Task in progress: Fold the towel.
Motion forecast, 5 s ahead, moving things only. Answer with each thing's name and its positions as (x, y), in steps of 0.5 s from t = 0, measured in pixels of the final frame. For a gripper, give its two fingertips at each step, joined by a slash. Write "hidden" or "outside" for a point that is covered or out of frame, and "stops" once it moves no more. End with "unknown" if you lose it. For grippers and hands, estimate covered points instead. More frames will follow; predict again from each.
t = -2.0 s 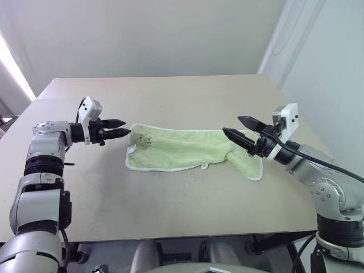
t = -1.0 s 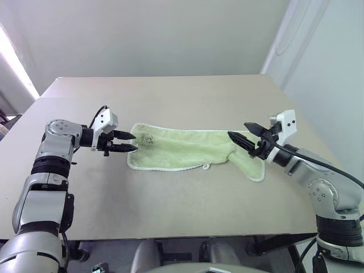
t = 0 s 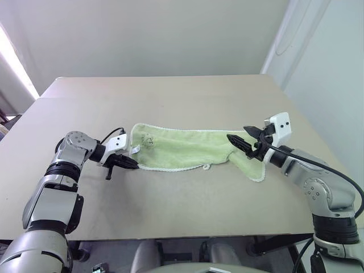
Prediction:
light green towel: (197, 149) (198, 148) (202, 146) (204, 146) (206, 145) (206, 145) (205, 143) (203, 132) (204, 116) (205, 97) (200, 125)
left gripper: (138, 164)/(139, 168) (138, 159)/(139, 162) (135, 144)/(136, 146) (133, 140)/(135, 142) (132, 136)/(134, 139) (133, 139)/(134, 141) (133, 139)/(134, 141) (133, 126)/(134, 129) (133, 97)/(133, 99) (132, 74)/(132, 76) (127, 112)/(128, 114)
right gripper: (226, 135)/(243, 127) (230, 175)/(243, 162) (238, 180)/(253, 168) (242, 178)/(258, 167) (248, 176)/(262, 166) (253, 174)/(262, 168) (265, 160)/(269, 158) (275, 132)/(278, 129) (278, 105)/(281, 103) (282, 77)/(285, 76) (278, 129)/(283, 127)

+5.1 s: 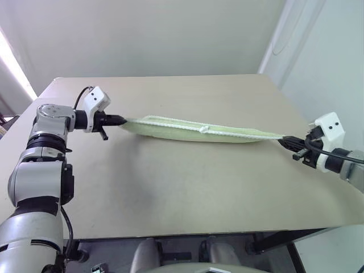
light green towel: (199, 130) (197, 144) (193, 163) (191, 163) (190, 160) (188, 158) (187, 156) stops
left gripper: (126, 119)/(127, 121) (113, 140)/(115, 143) (100, 167)/(102, 169) (109, 159)/(111, 161) (122, 148)/(124, 150) (124, 145)/(126, 148) (120, 138)/(129, 146) (120, 124)/(134, 134) (144, 118)/(155, 133) (163, 120)/(170, 138) (170, 133)/(175, 154)
right gripper: (278, 140)/(282, 137) (275, 167)/(280, 164) (277, 187)/(282, 183) (271, 178)/(275, 174) (263, 161)/(267, 159) (256, 153)/(260, 151) (249, 146)/(260, 143) (248, 130)/(267, 127) (250, 140)/(258, 149) (248, 151)/(250, 166) (250, 152)/(253, 170)

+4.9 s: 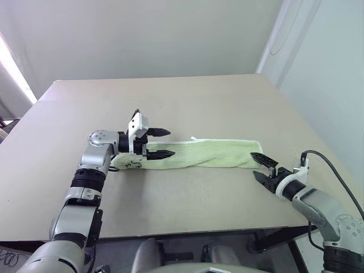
light green towel: (188, 154) (189, 154) (202, 154) (209, 151) (193, 154) (192, 155) (190, 155) (191, 155) (190, 155) stops
left gripper: (171, 133)/(175, 153) (169, 136)/(173, 157) (165, 138)/(169, 157) (162, 134)/(167, 153) (161, 131)/(166, 151) (160, 133)/(166, 152) (159, 133)/(164, 151) (158, 134)/(163, 153) (156, 135)/(161, 154) (156, 136)/(160, 155) (143, 144)/(149, 160)
right gripper: (250, 153)/(253, 171) (251, 146)/(255, 166) (272, 153)/(274, 159) (267, 134)/(269, 137) (210, 147)/(212, 149) (208, 158)/(210, 159) (196, 159)/(199, 161) (194, 133)/(201, 142) (208, 141)/(225, 139) (202, 153)/(218, 147) (201, 139)/(219, 134)

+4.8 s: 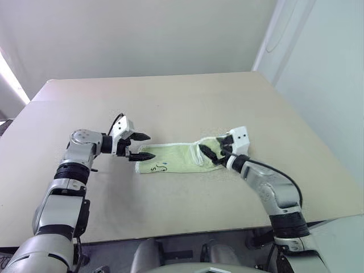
light green towel: (188, 156) (188, 156) (188, 156) (188, 156) (188, 155) (168, 157) (150, 156) (161, 153) (170, 153) (173, 156) (174, 155)
left gripper: (151, 138)/(156, 156) (132, 152)/(138, 165) (142, 156)/(150, 156) (146, 159)/(153, 159) (150, 158)/(154, 157) (128, 159)/(131, 158) (113, 156)/(116, 156) (145, 145)/(147, 144) (171, 144)/(173, 144) (180, 150)/(182, 150) (184, 145)/(186, 145)
right gripper: (198, 144)/(216, 138) (205, 131)/(223, 127) (209, 129)/(227, 127) (213, 131)/(231, 132) (218, 132)/(236, 134) (209, 146)/(224, 140) (200, 163)/(213, 148) (200, 165)/(214, 151) (202, 165)/(216, 152) (204, 163)/(220, 153) (206, 164)/(222, 154)

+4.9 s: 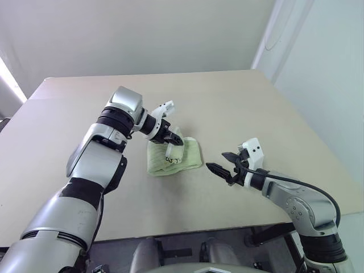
left gripper: (181, 144)/(184, 144) (192, 147)/(195, 147) (196, 138)/(202, 137) (179, 122)/(188, 124) (159, 127)/(167, 139) (162, 143)/(166, 161) (166, 154)/(167, 174) (164, 150)/(165, 169) (160, 138)/(163, 157) (159, 134)/(163, 153) (161, 135)/(164, 154)
right gripper: (206, 163)/(221, 154) (207, 165)/(223, 156) (208, 163)/(224, 155) (197, 148)/(214, 139) (180, 138)/(195, 127) (177, 151)/(193, 140) (178, 159)/(195, 146) (179, 153)/(194, 146) (179, 138)/(188, 144) (176, 141)/(183, 155) (178, 141)/(185, 158)

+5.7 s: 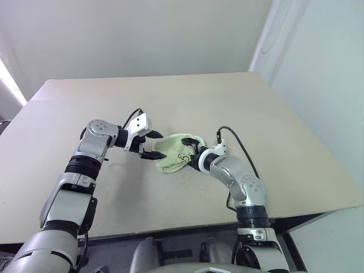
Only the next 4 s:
light green towel: (178, 152) (179, 150) (192, 138) (230, 138) (267, 141) (274, 144) (272, 143) (269, 142) (269, 141)
right gripper: (181, 140)/(187, 161) (182, 145)/(188, 154) (196, 133)/(199, 138) (231, 138)/(234, 142) (265, 146)/(266, 149) (279, 136)/(276, 151) (291, 143)/(282, 160) (315, 138)/(305, 157) (277, 134)/(291, 133)

